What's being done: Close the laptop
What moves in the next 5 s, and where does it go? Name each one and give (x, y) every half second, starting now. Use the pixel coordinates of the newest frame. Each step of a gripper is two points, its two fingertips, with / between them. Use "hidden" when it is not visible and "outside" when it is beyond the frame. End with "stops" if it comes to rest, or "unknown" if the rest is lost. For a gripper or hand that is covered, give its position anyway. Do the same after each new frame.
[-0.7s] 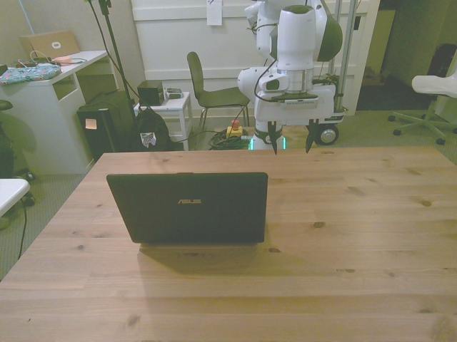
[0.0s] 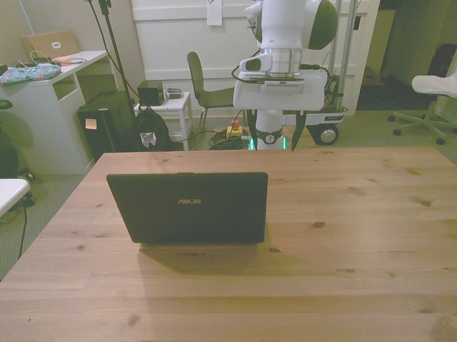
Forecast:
black ASUS laptop: (191, 208) (191, 208) (191, 208) (191, 208) (191, 208) (191, 208) (191, 208) (191, 208) (191, 206) (193, 202) (196, 198)
robot gripper: (256, 151)/(293, 151) (242, 141)/(287, 144) (208, 138)/(258, 141) (170, 148)/(220, 153) (151, 164)/(200, 169) (150, 177)/(192, 180) (155, 185)/(183, 187) (162, 188)/(173, 189) (173, 189)/(179, 189) (187, 180)/(190, 180) (202, 170)/(205, 170)

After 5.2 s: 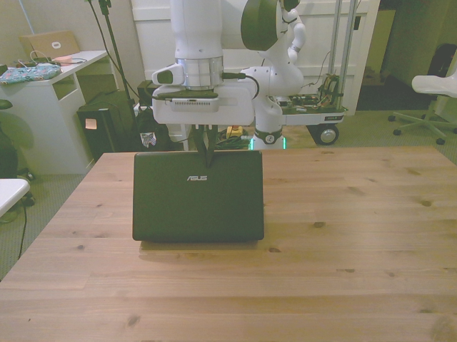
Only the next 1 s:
black ASUS laptop: (198, 197) (199, 203) (201, 208)
robot gripper: (207, 167)/(210, 167) (211, 173)/(214, 173) (215, 179)/(217, 179)

